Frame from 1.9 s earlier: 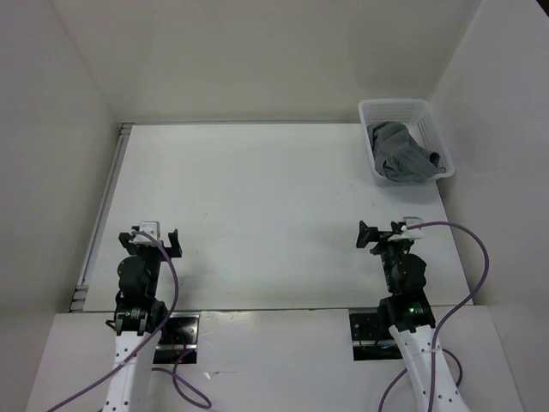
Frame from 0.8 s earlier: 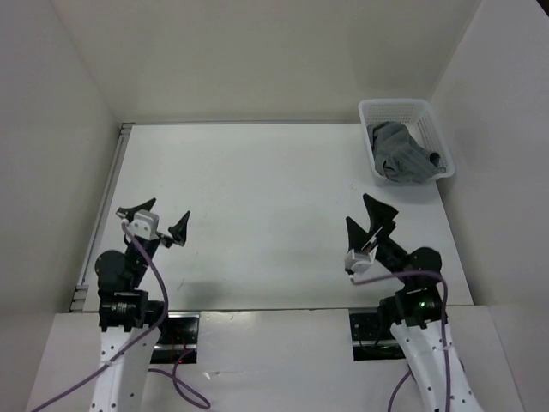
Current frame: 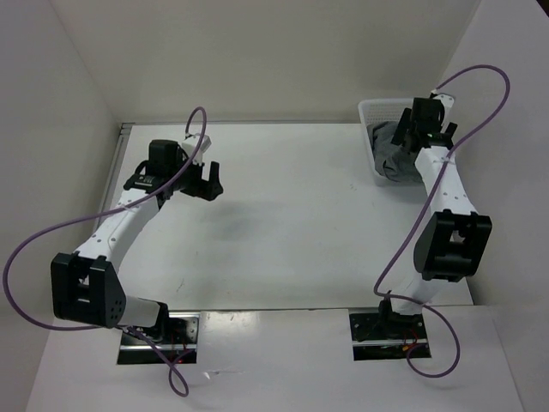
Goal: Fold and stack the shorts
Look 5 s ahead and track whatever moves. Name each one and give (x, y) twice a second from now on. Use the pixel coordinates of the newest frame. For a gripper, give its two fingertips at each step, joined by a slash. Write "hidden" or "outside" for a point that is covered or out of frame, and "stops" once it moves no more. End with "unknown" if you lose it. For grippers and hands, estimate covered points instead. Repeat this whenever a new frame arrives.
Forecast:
grey drawstring shorts: (402, 154) (402, 154) (401, 147) (396, 107) (327, 128) (273, 169) (265, 189) (267, 191) (268, 189) (255, 183) (250, 182)
robot's left gripper: (199, 181)/(222, 189) (197, 185)/(221, 193) (197, 184)/(220, 192) (191, 173)/(216, 183) (182, 167)/(209, 177) (188, 184)/(213, 193) (201, 230)/(223, 239) (227, 231)/(231, 233) (216, 184)/(216, 184) (202, 145)/(202, 145) (166, 151)/(192, 154)
robot's right gripper: (404, 140)/(432, 150) (404, 151)/(419, 158) (406, 141)/(406, 141) (415, 36)/(415, 36) outside (288, 121)/(311, 121) (290, 144)/(313, 142) (298, 180)/(320, 178) (316, 192)/(316, 192) (294, 158)/(300, 157) (297, 157)/(315, 153)

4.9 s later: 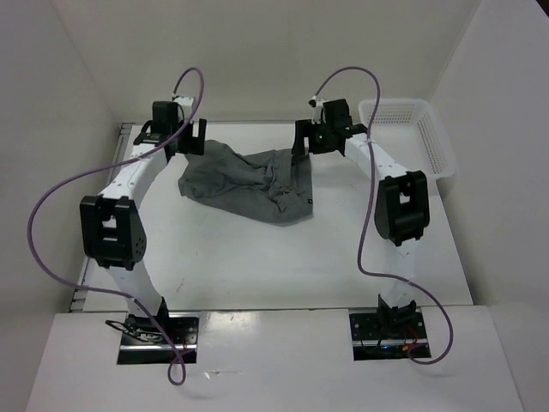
grey drawstring shorts: (250, 182) (250, 182) (250, 182) (250, 179) (245, 165) (241, 154) (251, 205) (254, 222) stops
robot's left gripper: (176, 142)/(202, 146) (165, 203)/(190, 204) (173, 200)/(194, 201) (183, 185)/(190, 186) (183, 179)/(183, 179) (152, 154)/(152, 154) (166, 251)/(182, 254) (180, 182)/(198, 185) (206, 169)/(222, 172) (219, 180)/(219, 180) (192, 183)/(192, 183)
robot's right gripper: (293, 152)/(312, 150) (289, 199)/(304, 191) (292, 210)/(306, 201) (299, 210)/(305, 205) (299, 185)/(299, 185) (312, 136)/(312, 136) (341, 249)/(346, 229) (313, 180)/(329, 163) (309, 167)/(322, 162) (310, 198)/(326, 190) (318, 189)/(318, 189)

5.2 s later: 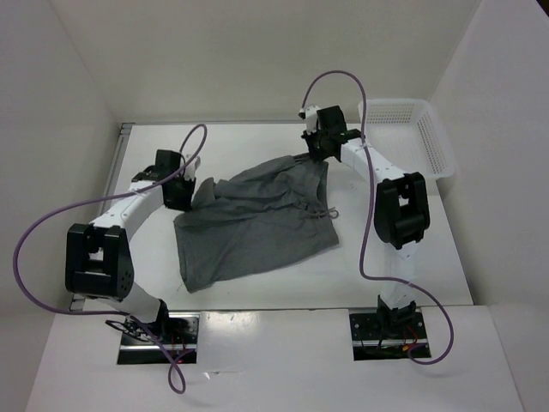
grey drawstring shorts: (258, 223) (257, 227) (258, 227) (256, 221) (247, 191) (253, 188) (252, 187) (252, 187) (252, 187) (247, 164) (250, 195)
robot's left gripper: (188, 209)/(188, 209) (180, 191)/(197, 193) (192, 185)/(208, 187) (215, 187)/(215, 187) (174, 125)/(174, 125) (183, 136)/(185, 136) (168, 154)/(193, 156) (176, 223)/(199, 225) (187, 231)/(200, 232) (190, 192)/(190, 192) (174, 214)/(174, 214)
robot's right gripper: (313, 156)/(313, 156) (312, 169)/(312, 169) (309, 171)/(309, 171) (312, 168)/(312, 168) (318, 149)/(318, 149) (308, 130)/(314, 126) (314, 157)/(339, 148) (312, 206)/(333, 196) (316, 206)/(328, 200) (313, 163)/(313, 163) (320, 210)/(320, 210)

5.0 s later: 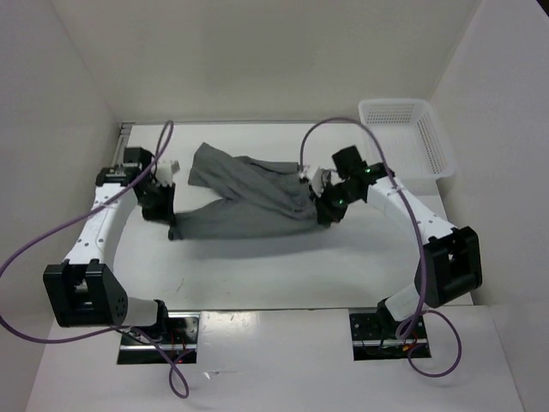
grey drawstring shorts: (250, 197) (253, 224) (253, 228) (253, 228) (253, 228) (254, 226) (254, 223) (255, 220) (255, 218) (256, 215) (256, 204)
robot's left gripper: (175, 224)/(175, 224) (169, 262)/(179, 264) (171, 204)/(186, 207) (182, 198)/(196, 199) (200, 209)/(200, 209) (182, 213)/(182, 213) (175, 221)/(190, 224) (185, 179)/(200, 180) (186, 185)/(198, 186) (189, 177)/(189, 177) (188, 159)/(188, 159)
robot's right gripper: (320, 220)/(320, 220) (339, 263)/(341, 245) (310, 184)/(317, 175) (315, 183)/(326, 177) (320, 188)/(323, 186) (317, 147)/(317, 147) (312, 159)/(316, 157) (308, 163)/(321, 155) (306, 173)/(323, 162) (315, 158)/(315, 158) (323, 130)/(323, 130)

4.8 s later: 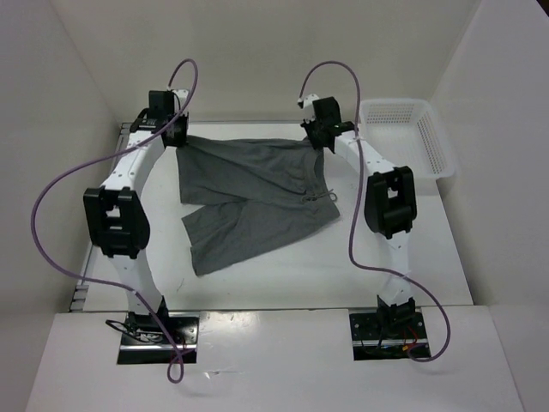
grey drawstring shorts: (254, 198) (258, 210) (263, 220) (254, 199) (257, 204) (268, 217) (270, 218) (269, 218) (261, 217) (252, 218) (249, 218)
robot's left gripper: (183, 141)/(183, 141) (185, 194)/(185, 194) (192, 240)/(192, 240) (179, 130)/(179, 130) (205, 214)/(205, 214) (206, 237)/(206, 237) (203, 260)/(218, 270) (218, 253)/(236, 270) (209, 250)/(209, 250) (179, 230)/(195, 236) (176, 217)/(187, 217)
robot's right gripper: (317, 140)/(317, 140) (325, 160)/(325, 160) (335, 213)/(335, 213) (310, 123)/(310, 123) (321, 173)/(321, 173) (332, 168)/(332, 168) (333, 210)/(348, 194) (326, 198)/(342, 184) (330, 210)/(330, 210) (310, 232)/(315, 222) (311, 227)/(315, 218)

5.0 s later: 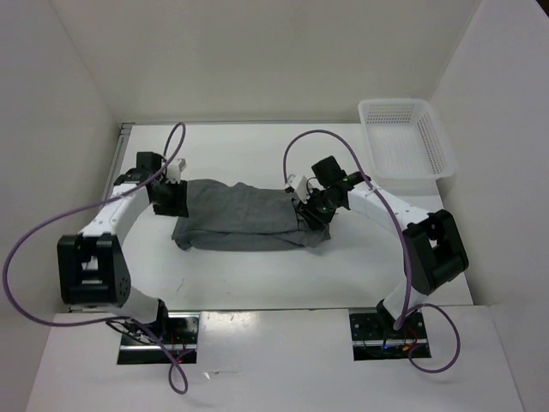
grey drawstring shorts: (249, 218) (249, 218) (250, 220) (251, 221) (253, 223) (253, 223) (256, 232) (258, 235) (258, 234) (258, 234) (256, 224)
robot's left gripper: (177, 214)/(188, 215) (174, 233)/(187, 231) (183, 239)/(183, 239) (175, 231)/(183, 230) (178, 253)/(190, 251) (182, 244)/(182, 244) (180, 262)/(180, 262) (170, 254)/(186, 255) (175, 233)/(194, 235) (193, 212)/(210, 216) (190, 204)/(204, 206)
robot's right gripper: (311, 228)/(315, 218) (315, 231)/(319, 221) (321, 228)/(321, 228) (321, 213)/(321, 213) (321, 213)/(321, 213) (325, 210)/(325, 210) (334, 209)/(334, 208) (336, 214)/(346, 187) (327, 207)/(340, 182) (317, 206)/(319, 203) (312, 210)/(313, 208)

